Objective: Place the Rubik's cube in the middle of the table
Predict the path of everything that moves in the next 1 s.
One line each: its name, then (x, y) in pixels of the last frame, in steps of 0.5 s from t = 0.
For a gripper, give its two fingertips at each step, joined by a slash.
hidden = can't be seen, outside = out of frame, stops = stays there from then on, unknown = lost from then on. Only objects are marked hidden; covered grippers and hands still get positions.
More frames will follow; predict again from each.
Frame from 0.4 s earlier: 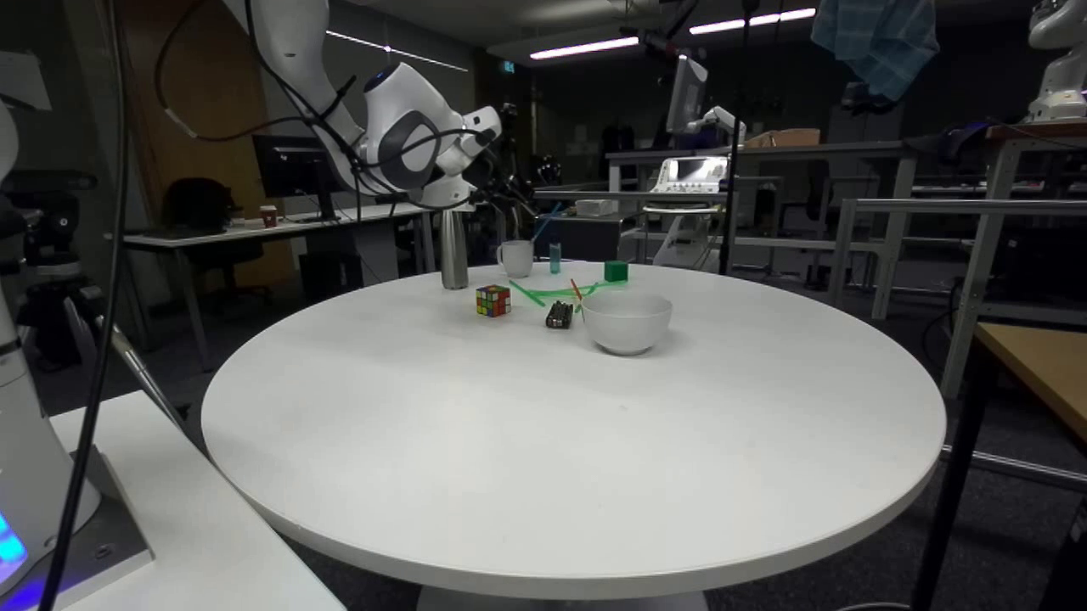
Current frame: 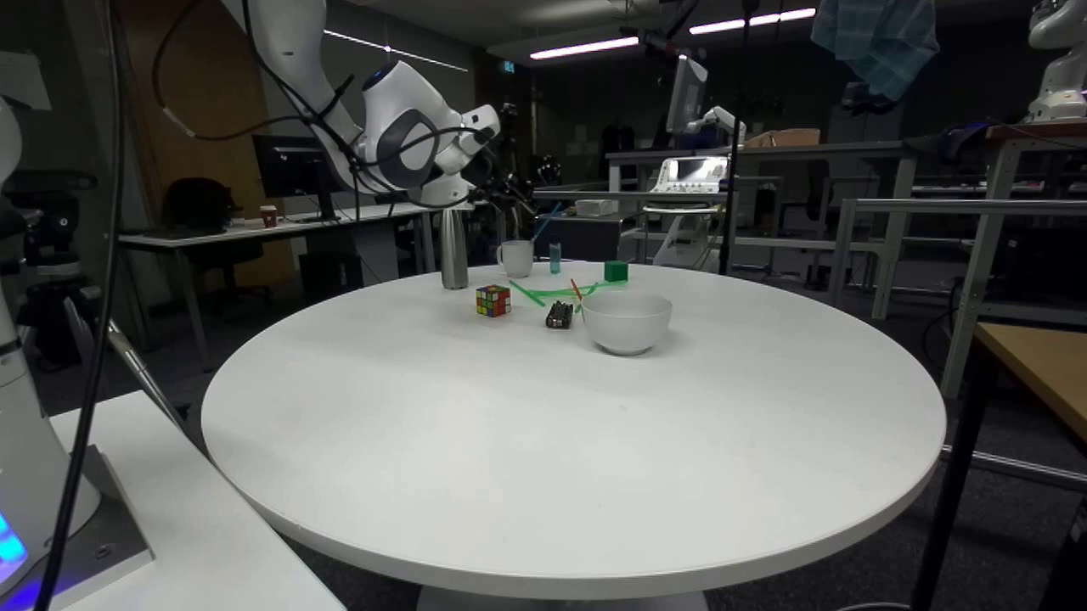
gripper: (535, 208)/(505, 207) (528, 220)/(499, 219) (513, 237)/(484, 233)

